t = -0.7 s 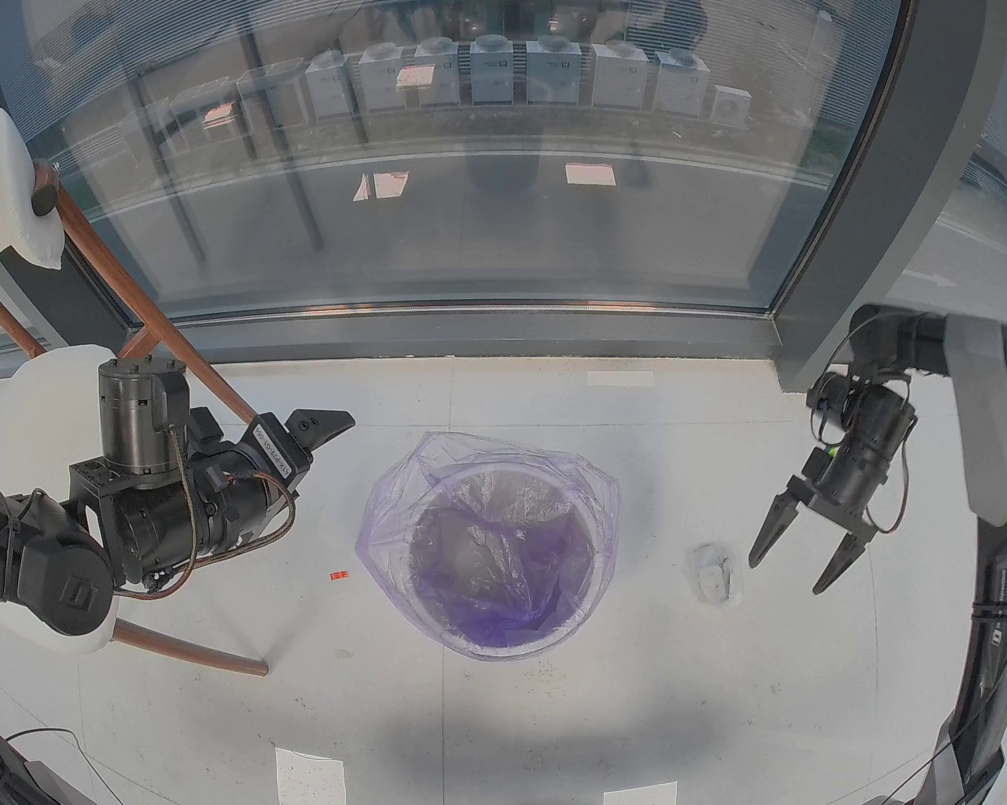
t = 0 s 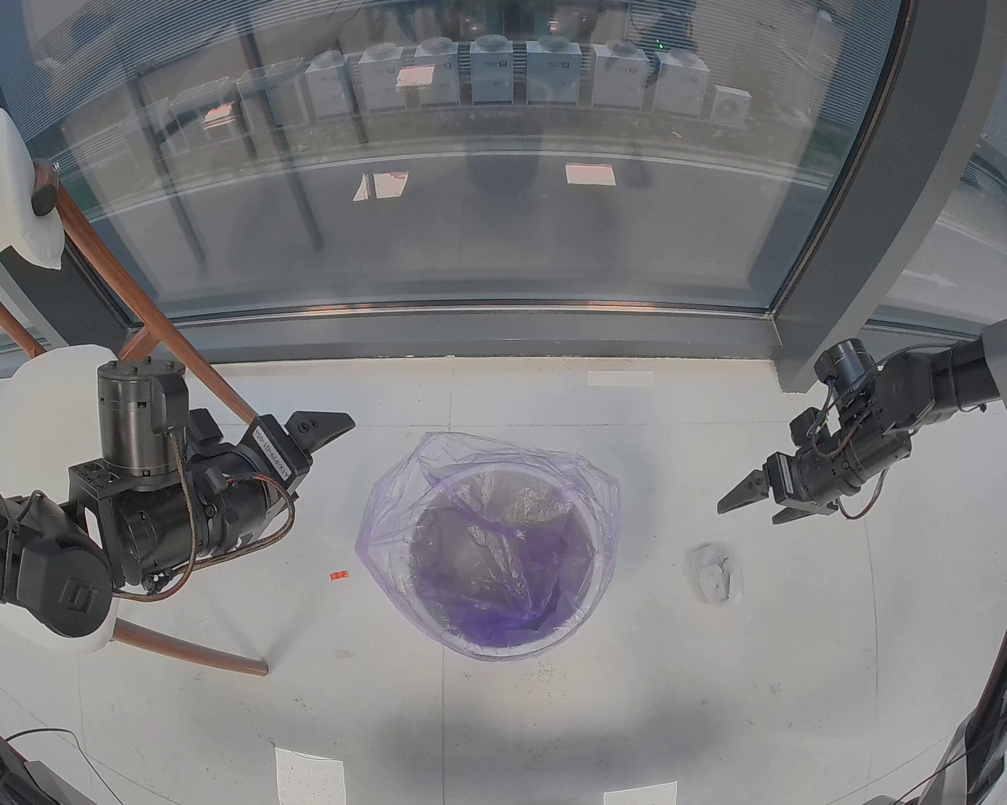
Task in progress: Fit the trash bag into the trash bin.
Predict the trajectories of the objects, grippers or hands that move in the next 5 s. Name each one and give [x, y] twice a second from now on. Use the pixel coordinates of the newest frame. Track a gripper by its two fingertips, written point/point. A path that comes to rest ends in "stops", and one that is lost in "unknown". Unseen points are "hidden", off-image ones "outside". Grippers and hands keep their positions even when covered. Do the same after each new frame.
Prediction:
crumpled white paper: [714, 574] [714, 574] [714, 574] [714, 574] [714, 574] [713, 549] [712, 537] [695, 520] [612, 465] [529, 410] [488, 452]
purple trash bag: [493, 544] [493, 544] [493, 544] [493, 544] [493, 544] [491, 511] [491, 495] stops
robot's left gripper: [297, 495]/[350, 427] [297, 497]/[352, 431] [301, 501]/[357, 438] [302, 503]/[359, 441] [306, 506]/[363, 445] [320, 508]/[373, 448] [311, 493]/[362, 432] [305, 492]/[355, 431] [300, 489]/[351, 430] [295, 491]/[349, 436] [295, 500]/[349, 445]
robot's right gripper: [722, 514]/[775, 523] [720, 518]/[773, 515] [726, 582]/[781, 576] [715, 580]/[769, 575] [709, 557]/[762, 554] [702, 542]/[753, 541] [693, 531]/[743, 530] [718, 517]/[722, 517] [682, 365]/[687, 367] [532, 385]/[538, 387] [487, 444]/[493, 445]

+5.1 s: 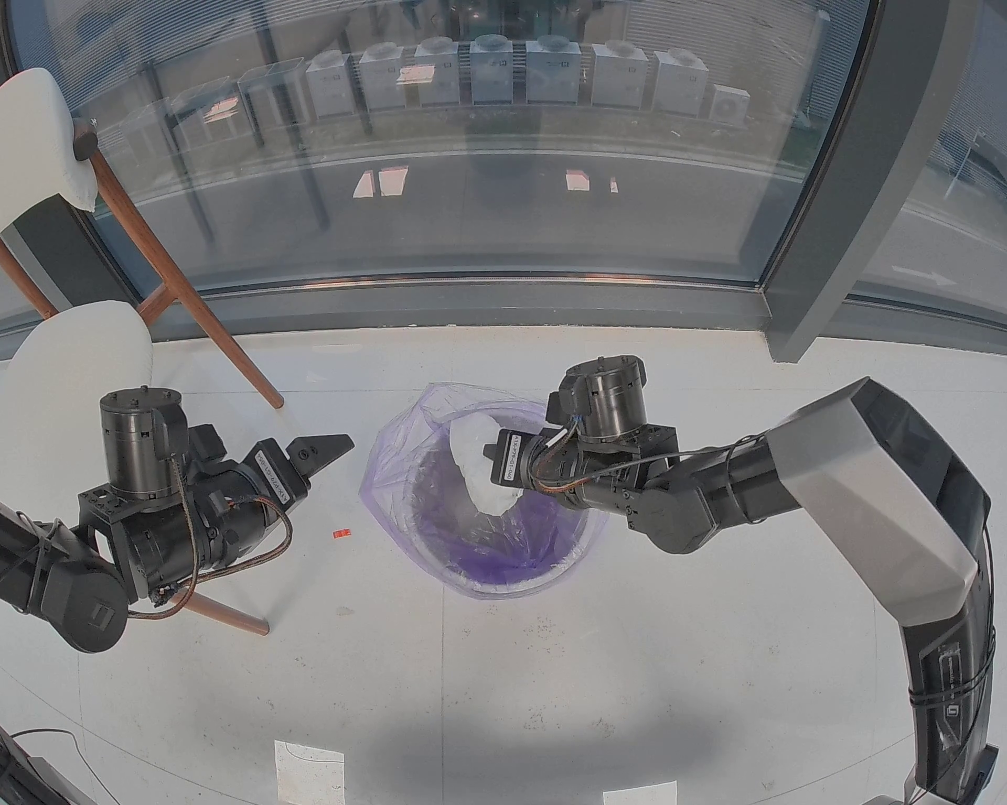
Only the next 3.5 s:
crumpled white paper: [486, 464] [489, 473] [493, 490] [495, 494] [489, 507] [480, 525] stops
purple trash bag: [491, 487] [491, 487] [491, 487] [488, 489] [494, 495] [501, 503] stops
robot's left gripper: [295, 501]/[349, 446] [292, 500]/[346, 446] [292, 500]/[346, 446] [292, 501]/[345, 446] [271, 471]/[321, 414] [173, 425]/[215, 364] [81, 494]/[121, 454] [52, 626]/[111, 636]
robot's right gripper: [487, 453]/[493, 454] [491, 462]/[496, 463] [498, 483]/[504, 483] [493, 491]/[512, 492] [464, 424]/[530, 431] [582, 278]/[654, 307] [859, 364]/[910, 385] [967, 575]/outside

